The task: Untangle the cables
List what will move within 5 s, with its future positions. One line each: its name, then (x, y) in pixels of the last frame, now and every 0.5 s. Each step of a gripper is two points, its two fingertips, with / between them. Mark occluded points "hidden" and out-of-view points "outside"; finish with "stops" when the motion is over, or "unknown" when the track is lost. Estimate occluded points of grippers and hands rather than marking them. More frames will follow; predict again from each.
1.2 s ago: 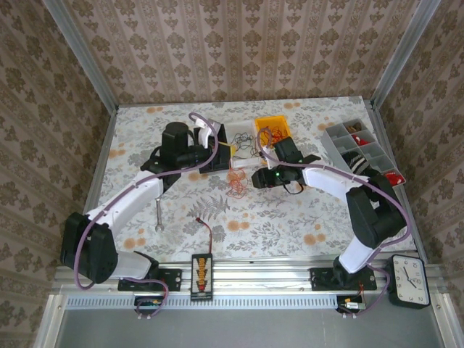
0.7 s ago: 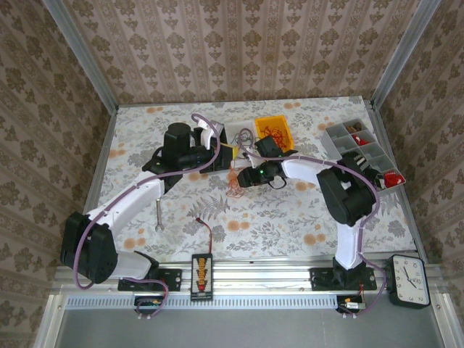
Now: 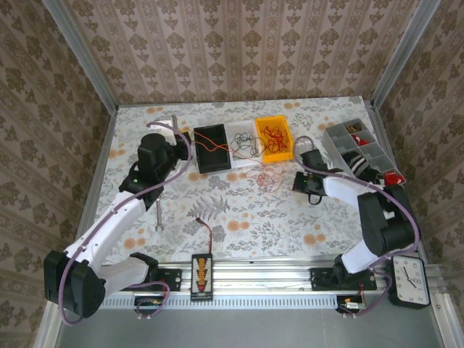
orange cable: (231, 154) (181, 147) (183, 144) (183, 124) (188, 116) (196, 116) (212, 141) (212, 149) stops
orange cable: (270, 178) (283, 183) stops
robot's left gripper: (186, 132)/(186, 132) (167, 130)/(168, 130) (171, 90)/(171, 90) (182, 70)/(182, 70) (171, 45)/(171, 45) (184, 52)/(184, 52) (203, 97)/(203, 97) (215, 121)/(215, 121) (237, 121)/(237, 121) (218, 127)/(218, 127) (203, 127)/(218, 125)
robot's right gripper: (300, 185)/(301, 185) (320, 191)/(320, 191) (318, 191)/(319, 191) (317, 190)/(317, 191) (316, 190)/(316, 191) (316, 190)/(316, 191) (316, 190)/(316, 190) (316, 190)/(316, 190) (316, 190)/(316, 190) (315, 190)/(316, 190) (311, 190)/(312, 190)

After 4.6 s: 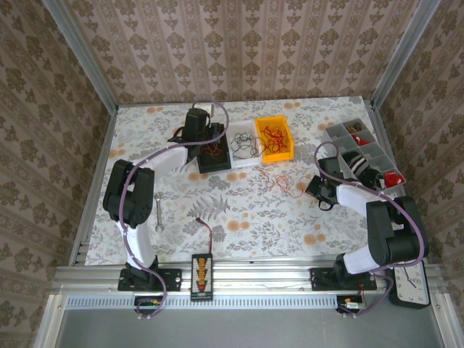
orange cable: (283, 183) (280, 184) (277, 185) (271, 184) (271, 175) (267, 165) (245, 157) (223, 149) (211, 146) (212, 151) (212, 151)
robot's left gripper: (215, 127)/(215, 127) (198, 124)/(213, 121) (181, 141)/(196, 136) (180, 140)/(195, 134) (179, 143)/(193, 137) (159, 158)/(172, 149) (154, 166)/(166, 156) (151, 168)/(163, 158) (151, 166)/(164, 156) (147, 164)/(162, 156) (118, 177)/(143, 167)
robot's right gripper: (315, 190)/(316, 191) (306, 188)/(307, 188) (275, 177)/(289, 178) (270, 186)/(286, 184) (274, 181)/(275, 181) (267, 144)/(267, 144) (238, 117)/(239, 117) (219, 121)/(220, 121) (207, 134)/(217, 134) (249, 133)/(262, 132) (314, 164)/(340, 166)

